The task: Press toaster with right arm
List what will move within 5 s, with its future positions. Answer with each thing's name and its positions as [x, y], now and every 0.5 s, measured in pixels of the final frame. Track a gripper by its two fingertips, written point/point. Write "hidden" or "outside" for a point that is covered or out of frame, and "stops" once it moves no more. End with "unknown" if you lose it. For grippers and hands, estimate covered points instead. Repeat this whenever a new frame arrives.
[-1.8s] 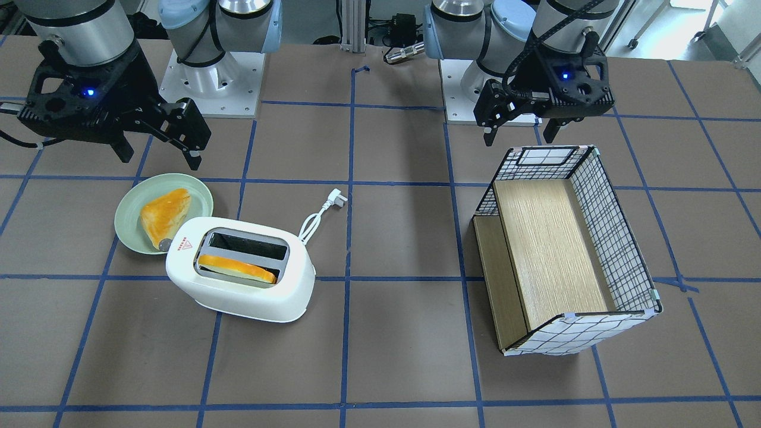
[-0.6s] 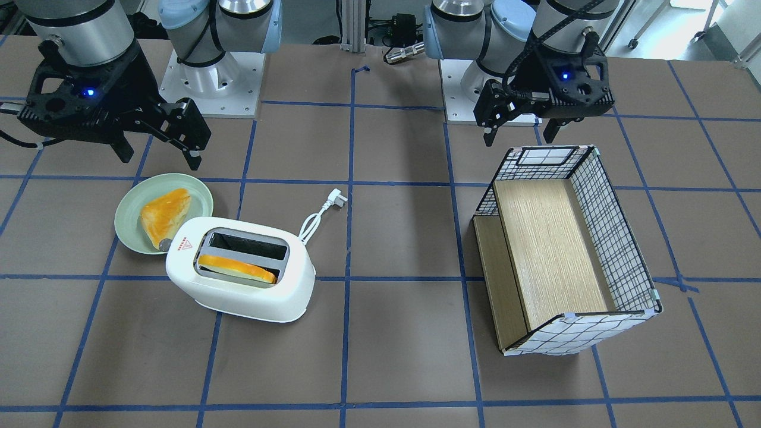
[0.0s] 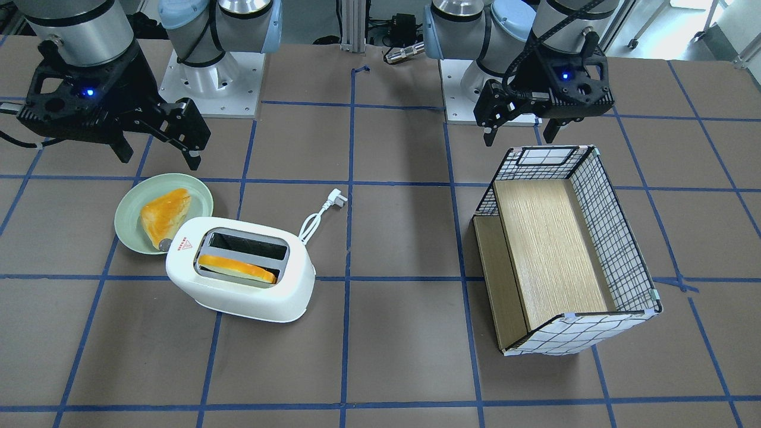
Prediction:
robot's right gripper: [194, 165]/[130, 158] [174, 166]/[106, 163] [131, 178]/[68, 180] [123, 204]/[81, 211] [135, 225]/[115, 229] [124, 238]/[124, 238] [150, 237]/[150, 237] [153, 247]/[153, 247] [158, 251]/[158, 251] [160, 250]/[160, 250] [165, 244]/[165, 244]

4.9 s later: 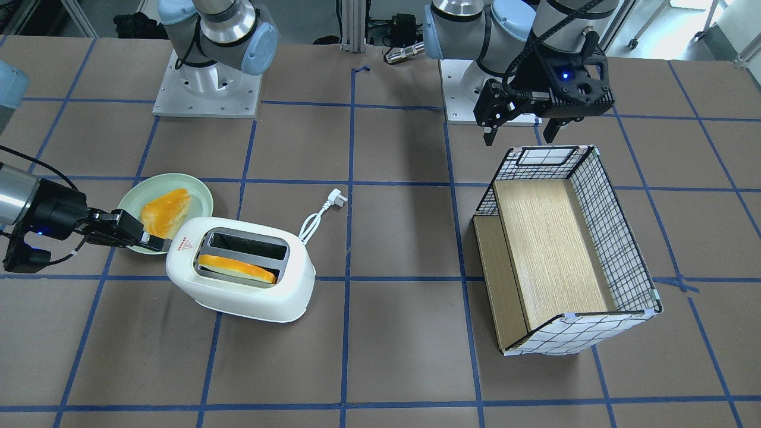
robot's right gripper: [163, 245]/[163, 245] [174, 241]/[174, 241] [173, 245]/[173, 245] [174, 251]/[174, 251] [180, 252]/[180, 252] [168, 250]/[168, 251] [136, 234]/[131, 235] [67, 196]/[48, 195] [41, 155]/outside [104, 151]/[40, 141] [152, 151]/[82, 139]

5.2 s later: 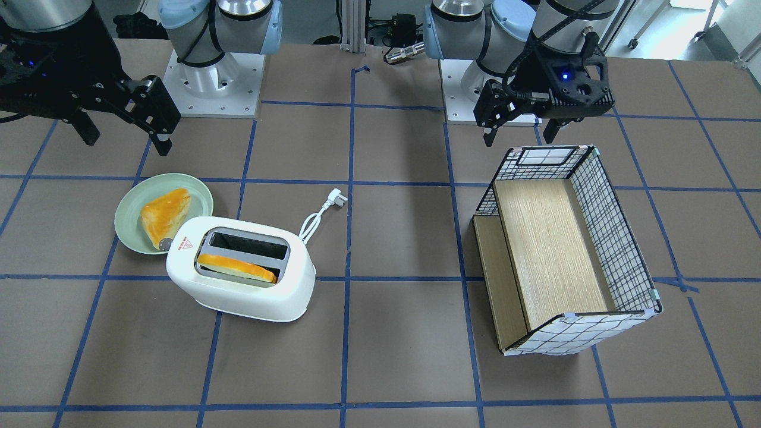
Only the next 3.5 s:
robot's right gripper: [160, 151]/[91, 140] [190, 149]/[124, 144] [195, 153]/[127, 146] [192, 154]/[123, 149] [195, 155]/[128, 150] [193, 166]/[124, 160] stops

